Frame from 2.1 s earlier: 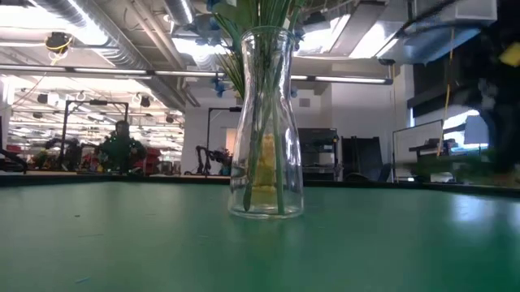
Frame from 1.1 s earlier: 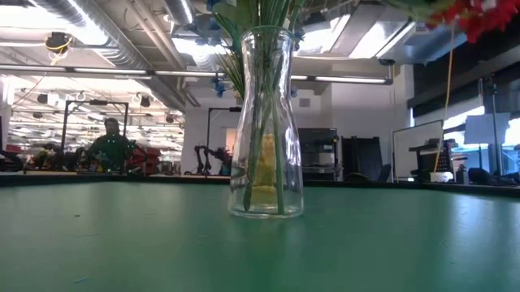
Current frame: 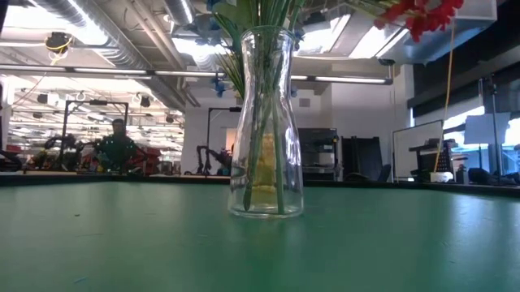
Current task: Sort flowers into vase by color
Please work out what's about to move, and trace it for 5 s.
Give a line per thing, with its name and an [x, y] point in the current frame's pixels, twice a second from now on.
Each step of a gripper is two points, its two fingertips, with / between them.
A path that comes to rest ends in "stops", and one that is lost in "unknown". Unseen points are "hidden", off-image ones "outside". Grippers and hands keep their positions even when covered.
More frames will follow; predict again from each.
red artificial flower bunch: [402, 8] [399, 4] [388, 4] [368, 6] [359, 9] hidden hidden hidden hidden hidden hidden
robot's right gripper: [380, 0]/[380, 1] outside outside outside outside outside outside outside outside outside outside

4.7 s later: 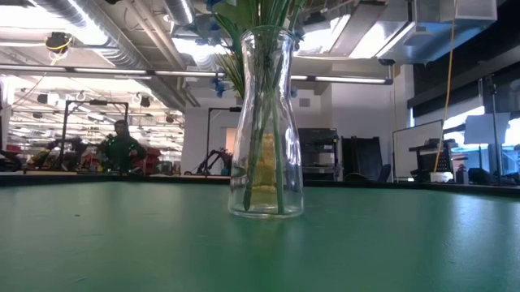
red artificial flower bunch: hidden hidden hidden hidden hidden [390, 20] [365, 19] [294, 12] [285, 20] [282, 36] [282, 44]
robot's right gripper: outside outside outside outside outside outside outside outside outside outside outside/[341, 5]

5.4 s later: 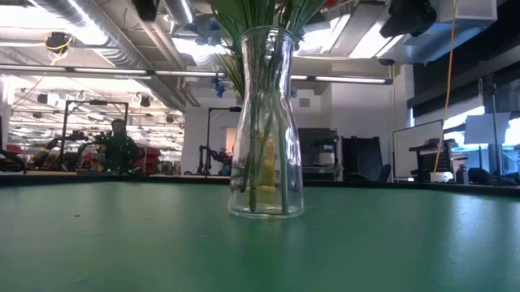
robot's left gripper: outside outside outside outside outside [137, 36]/[137, 36] [141, 56]/[141, 56] stops
robot's right gripper: outside/[383, 34] outside/[375, 6] outside/[383, 9] [400, 26]/[397, 29] [420, 29]/[420, 29] [413, 67]/[412, 68] [401, 88]/[400, 88] stops

